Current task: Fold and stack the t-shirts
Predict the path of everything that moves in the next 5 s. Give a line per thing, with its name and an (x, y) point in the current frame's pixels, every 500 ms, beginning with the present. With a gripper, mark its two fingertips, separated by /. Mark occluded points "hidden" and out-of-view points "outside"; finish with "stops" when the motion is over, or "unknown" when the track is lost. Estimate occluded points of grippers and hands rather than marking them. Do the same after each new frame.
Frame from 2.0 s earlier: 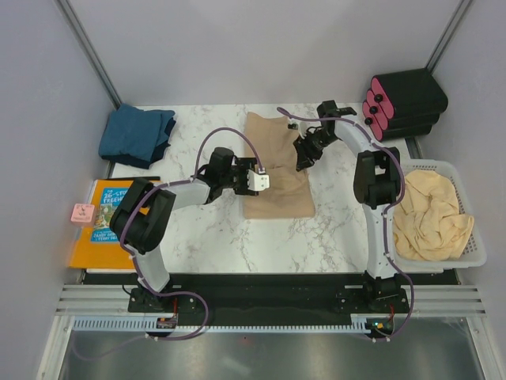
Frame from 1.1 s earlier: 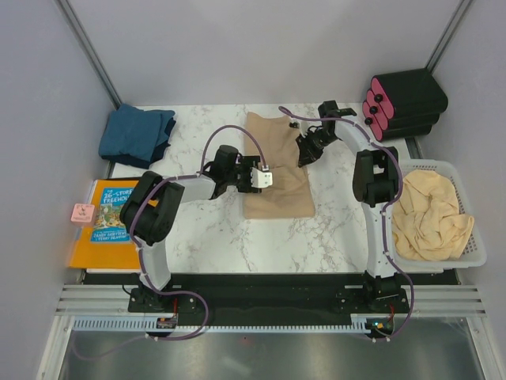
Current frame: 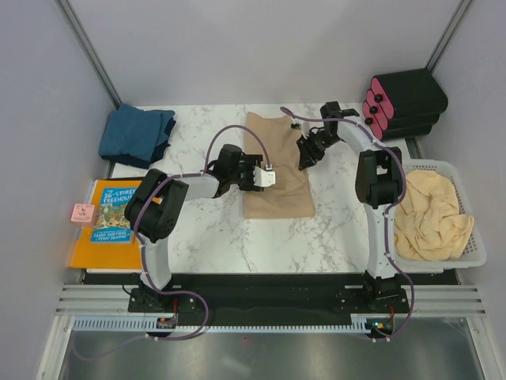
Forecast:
robot's left gripper: (258, 161)/(259, 180) (258, 161)/(259, 180) (258, 160)/(259, 179) (259, 160)/(260, 179) (255, 155)/(258, 174) (243, 160)/(247, 183) (251, 212)/(246, 232) (258, 207)/(255, 222) (259, 202)/(255, 217) (257, 208)/(257, 209) (254, 201)/(254, 201)
robot's right gripper: (298, 169)/(301, 165) (298, 170)/(298, 170) (302, 165)/(302, 165) (308, 168)/(308, 168) (308, 162)/(314, 153) (326, 206)/(328, 185) (322, 227)/(318, 206) (314, 218)/(311, 200) (310, 217)/(307, 201) (303, 212)/(303, 212) (302, 209)/(302, 209)

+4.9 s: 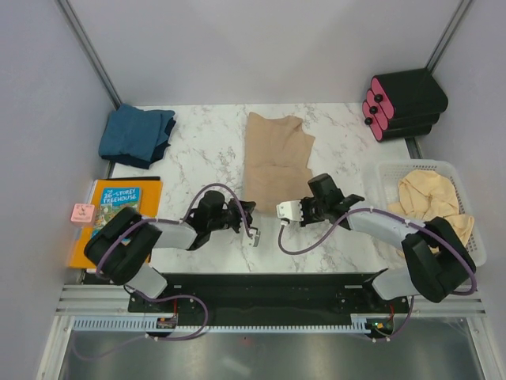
tan t-shirt: (277, 164) (270, 175) (268, 195) (269, 192) (271, 187) (271, 184) (271, 180) (269, 175) stops
robot's left gripper: (255, 205)/(255, 205) (248, 206)/(248, 206) (245, 221)/(245, 221) (253, 206)/(253, 206) (251, 183)/(251, 183) (247, 174)/(247, 174) (247, 166)/(247, 166) (246, 158)/(246, 158) (232, 132)/(235, 150) (220, 114)/(228, 134) (243, 169)/(243, 169)
robot's right gripper: (302, 211)/(302, 211) (304, 212)/(304, 212) (303, 222)/(303, 222) (296, 188)/(296, 188) (297, 168)/(297, 168) (290, 159)/(290, 159) (291, 152)/(291, 152) (290, 149)/(290, 149) (292, 149)/(302, 128) (302, 139)/(306, 133) (289, 153)/(289, 153)

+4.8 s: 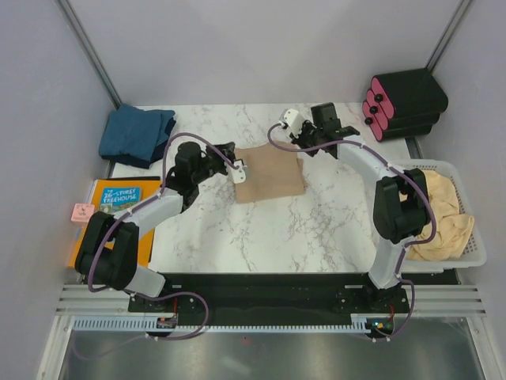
robot's left gripper: (235, 144)/(235, 144) (250, 158)/(250, 158) (250, 158)/(250, 158) (236, 156)/(236, 156) (222, 135)/(225, 141) (236, 175)/(241, 179) (222, 167)/(231, 166) (223, 175)/(236, 170) (236, 171)/(249, 167) (236, 176)/(249, 172) (232, 187)/(247, 182)
robot's right gripper: (300, 147)/(300, 147) (282, 156)/(282, 156) (288, 160)/(288, 160) (289, 157)/(289, 157) (293, 156)/(293, 156) (289, 162)/(295, 153) (288, 168)/(294, 156) (284, 170)/(290, 157) (284, 173)/(290, 162) (283, 171)/(288, 161) (280, 169)/(285, 159)

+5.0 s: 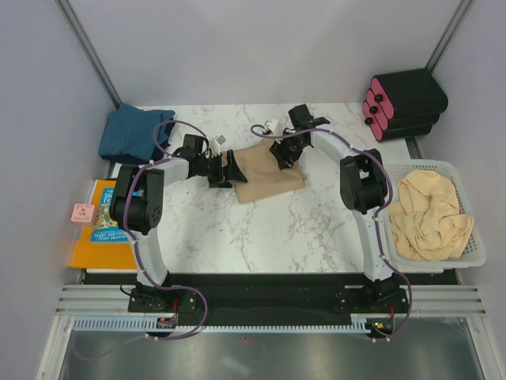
tan t-shirt: (265, 170) (264, 170) (263, 171) (258, 165) (250, 158) (237, 148) (213, 138) (186, 132) (167, 126) (153, 121) (144, 120)
robot's left gripper: (232, 187)/(247, 182) (236, 182)/(253, 178) (242, 182)/(242, 182) (235, 160)/(235, 160) (228, 157)/(228, 157) (216, 142)/(216, 142) (187, 129)/(187, 129) (159, 119)/(159, 119) (144, 110)/(144, 110) (128, 105)/(128, 105) (113, 104)/(113, 104)
robot's right gripper: (280, 169)/(285, 159) (277, 169)/(282, 159) (275, 170)/(280, 160) (273, 174)/(279, 160) (286, 156)/(296, 139) (297, 158)/(308, 141) (301, 158)/(313, 141) (302, 160)/(313, 143) stops

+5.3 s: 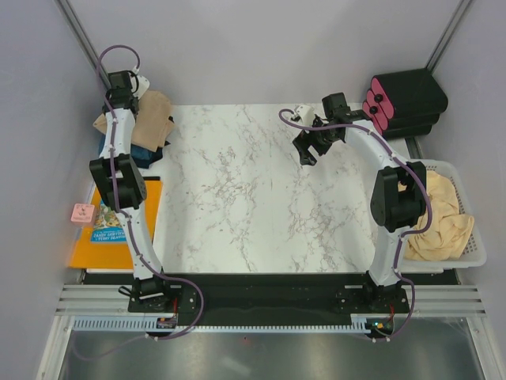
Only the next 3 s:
tan t-shirt: (140, 120) (137, 121) (132, 125) (131, 126) (128, 127) (125, 127) (123, 127)
robot's left gripper: (112, 111)/(112, 111) (107, 115)/(107, 115) (91, 124)/(113, 135) (91, 126)/(114, 136) (102, 105)/(124, 117) (151, 112)/(175, 128) (171, 156)/(195, 168)
robot's right gripper: (302, 163)/(313, 146) (302, 163)/(314, 147) (302, 164)/(314, 147) (302, 167)/(314, 150) (301, 169)/(312, 153) (307, 171)/(318, 152) (320, 153)/(340, 134)

